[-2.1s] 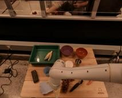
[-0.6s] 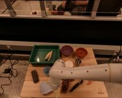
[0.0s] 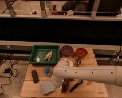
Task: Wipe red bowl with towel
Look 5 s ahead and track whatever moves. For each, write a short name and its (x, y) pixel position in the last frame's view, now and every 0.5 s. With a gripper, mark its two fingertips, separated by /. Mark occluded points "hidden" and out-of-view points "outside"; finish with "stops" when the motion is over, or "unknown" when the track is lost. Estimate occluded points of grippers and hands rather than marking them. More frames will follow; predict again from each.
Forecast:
light blue towel: (47, 88) (47, 88) (47, 88) (47, 88) (47, 88) (47, 88) (47, 88) (46, 88) (46, 89) (47, 85) (52, 78)
robot's right gripper: (58, 95)/(48, 82) (55, 94)/(46, 81) (52, 94)/(43, 82) (51, 95)/(43, 83) (52, 96)/(43, 84) (51, 95)/(43, 85) (48, 92)/(45, 88) (48, 92)/(46, 89) (48, 91)/(46, 87) (50, 87)/(47, 83) (54, 79)/(51, 75)

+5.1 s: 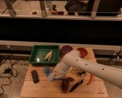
light blue towel: (52, 77) (52, 83) (53, 84) (53, 74) (51, 71) (46, 82) (43, 88) (43, 82) (45, 75) (48, 70) (52, 64)
robot's right gripper: (56, 78)/(53, 74) (56, 84)/(53, 80) (56, 86)/(53, 82) (57, 73)/(54, 70) (54, 71)/(51, 67) (49, 83)/(46, 80) (46, 91)/(42, 87) (46, 82)/(43, 79) (48, 76)/(44, 73) (52, 69)/(49, 65) (55, 65)/(52, 61)

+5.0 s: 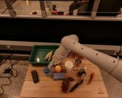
light blue towel: (52, 64) (52, 64) (53, 62) (58, 57) (63, 55) (67, 52) (69, 51) (71, 50) (74, 49) (77, 50) (79, 50)
robot's right gripper: (55, 65)/(52, 61) (55, 65)/(52, 61) (56, 62)/(53, 59) (60, 57)/(58, 54) (67, 55)/(65, 52) (71, 51)/(69, 48) (71, 51)/(69, 48) (73, 48)/(72, 45) (75, 49)/(74, 46) (78, 49)/(77, 46) (80, 49)/(79, 46)

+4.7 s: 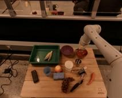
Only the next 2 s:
light blue towel: (78, 50) (79, 50) (80, 50) (80, 50) (81, 49)
robot's right gripper: (79, 49)/(78, 46) (80, 49)/(80, 46) (80, 49)/(79, 46) (81, 50)/(80, 47) (82, 49)/(82, 46)

